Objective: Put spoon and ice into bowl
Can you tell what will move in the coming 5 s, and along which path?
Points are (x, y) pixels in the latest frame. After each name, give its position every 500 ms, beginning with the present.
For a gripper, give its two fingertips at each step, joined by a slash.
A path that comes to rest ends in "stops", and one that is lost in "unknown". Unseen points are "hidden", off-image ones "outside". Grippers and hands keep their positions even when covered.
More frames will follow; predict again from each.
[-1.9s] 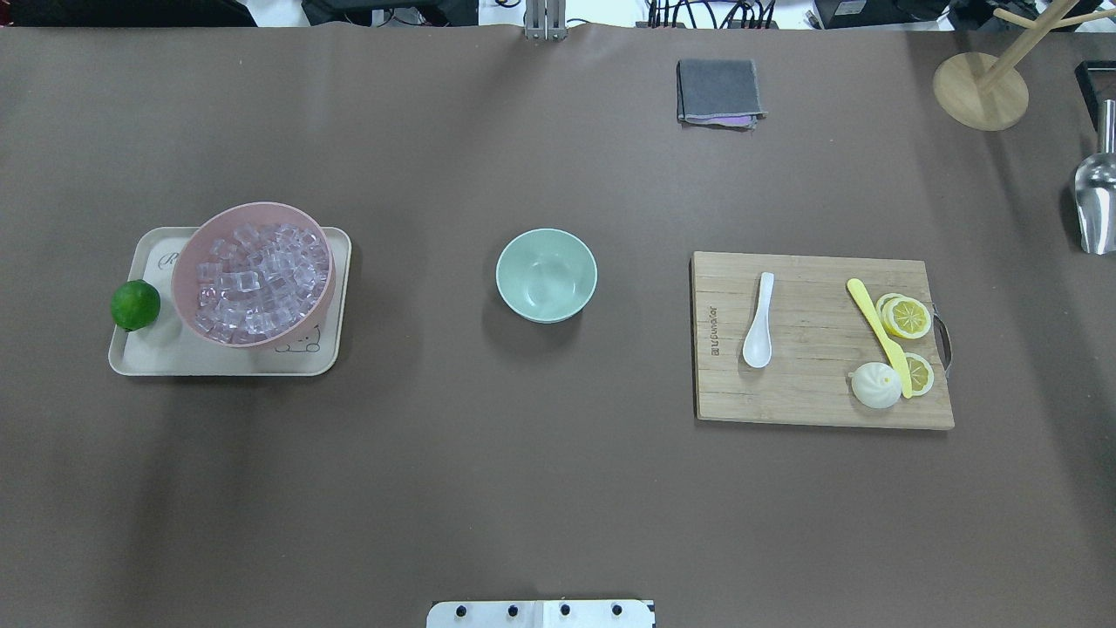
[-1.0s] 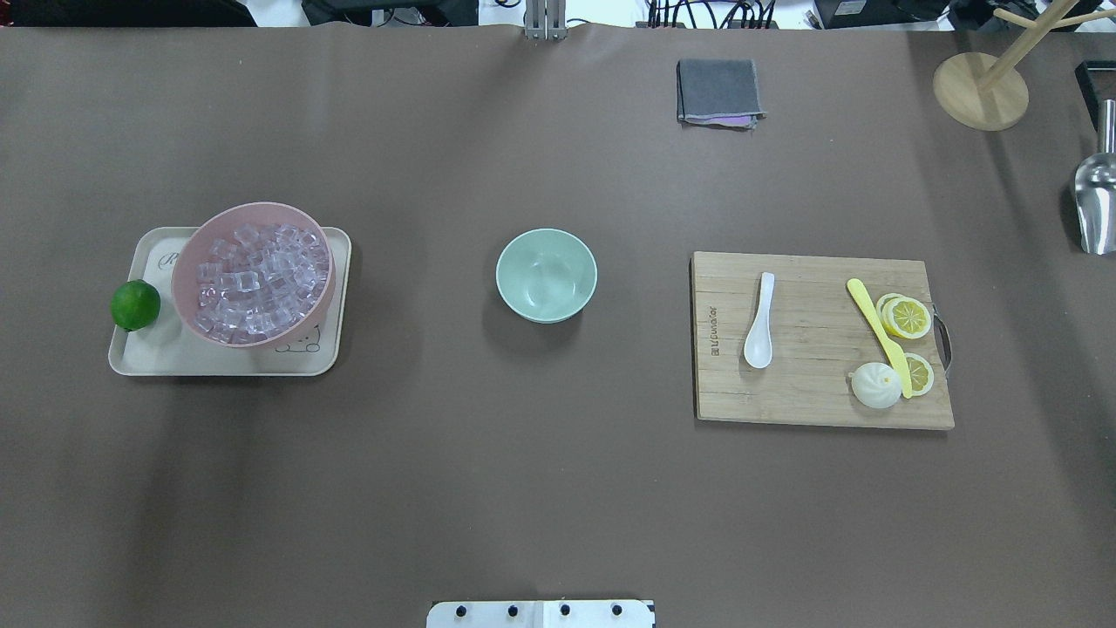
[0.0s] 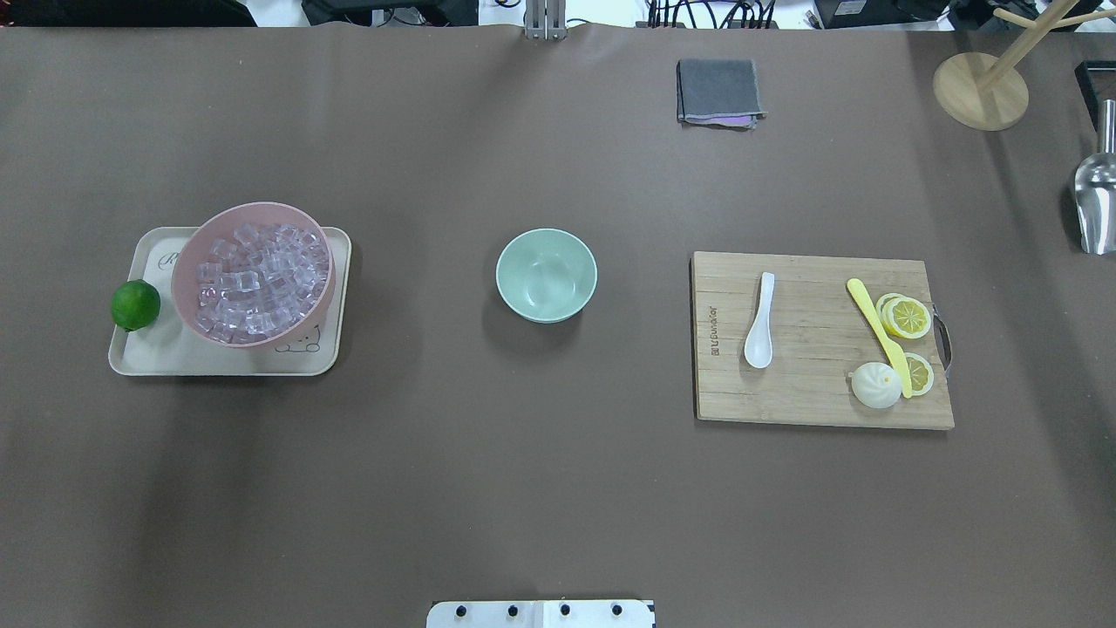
robot's left gripper: outside outside outside outside outside (40, 157)/(106, 160) (126, 168)/(191, 178) (164, 184)/(229, 195) (170, 186)/(235, 198) stops
robot's right gripper: outside outside outside outside (991, 219)/(1061, 222) (829, 265)/(893, 269) (764, 283)/(817, 291) (751, 300)/(798, 307) (754, 307)/(791, 312) (754, 307)/(788, 312) (764, 308)/(774, 310)

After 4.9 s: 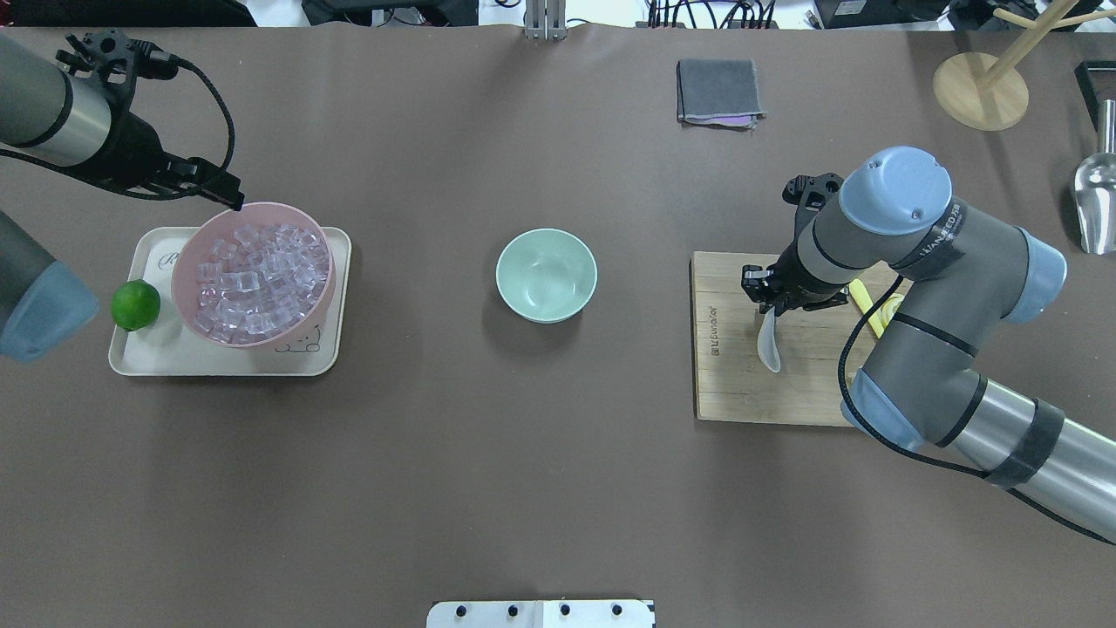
white ceramic spoon: (767, 330) (748, 318) (700, 295) (633, 272) (590, 256) (576, 251) (562, 254) (555, 269) stops
robot's left gripper: (172, 190)/(237, 202) (180, 196)/(246, 207) (211, 224)/(270, 238) (237, 251)/(282, 263) (247, 257)/(289, 268) (257, 256)/(299, 267) (269, 258)/(308, 269) (268, 256)/(306, 268) (268, 257)/(301, 267) (279, 260)/(289, 263) (282, 253)/(283, 254)
robot's right gripper: (763, 308)/(775, 310) (746, 296)/(757, 298) (698, 265)/(709, 268) (636, 245)/(646, 250) (597, 228)/(606, 233) (584, 218)/(593, 224) (579, 219)/(589, 228) (565, 204)/(607, 236) (601, 184)/(655, 222) (688, 164)/(746, 202) (736, 154)/(794, 192)

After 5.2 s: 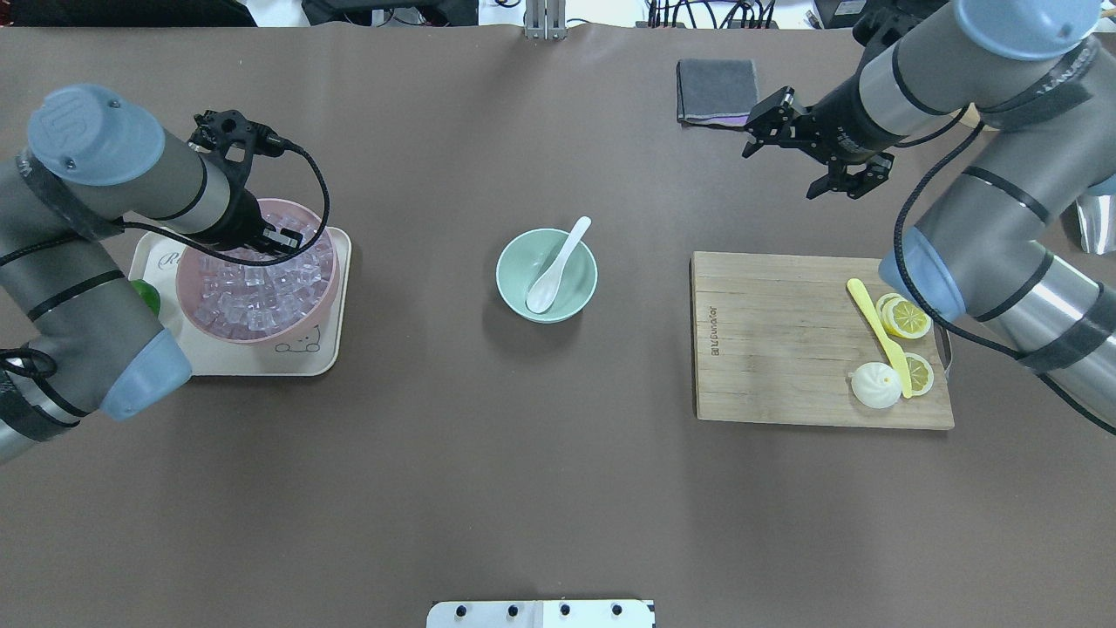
robot's left gripper: (280, 251)/(281, 251) (257, 245)/(291, 255) (237, 244)/(290, 258) (233, 241)/(278, 258) (220, 219)/(255, 252) (211, 219)/(240, 256) (214, 228)/(242, 265) (232, 250)/(255, 282) (237, 256)/(258, 285) (243, 262)/(261, 287) (251, 269)/(263, 286)
robot's right gripper: (761, 154)/(821, 191) (818, 167)/(879, 200) (881, 183)/(944, 209) (911, 204)/(976, 225) (950, 217)/(1017, 229) (999, 240)/(1066, 240) (1037, 263)/(1100, 255) (1080, 273)/outside (1089, 269)/outside (1095, 266)/outside (1100, 265)/outside

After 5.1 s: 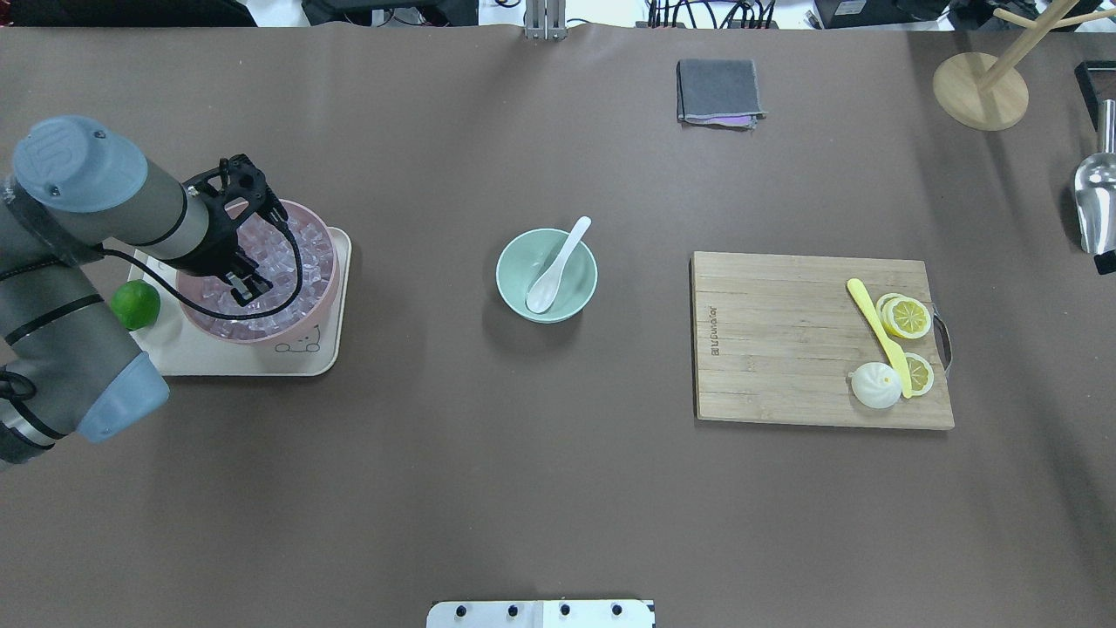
clear ice cube: (256, 293) (298, 253) (452, 252) (541, 285) (556, 294) stops
robot's left gripper: (252, 269)/(264, 286) (287, 233)/(301, 251) (412, 238)/(432, 251) (532, 263)/(554, 272) (482, 225)/(544, 248) (309, 165)/(369, 197) (71, 155)/(136, 192) outside outside outside outside
robot's right gripper: (1101, 265)/outside (1099, 268)/outside (1099, 266)/outside (1100, 265)/outside (1098, 264)/outside (1092, 269)/outside (1095, 271)/outside (1113, 258)/outside outside outside outside

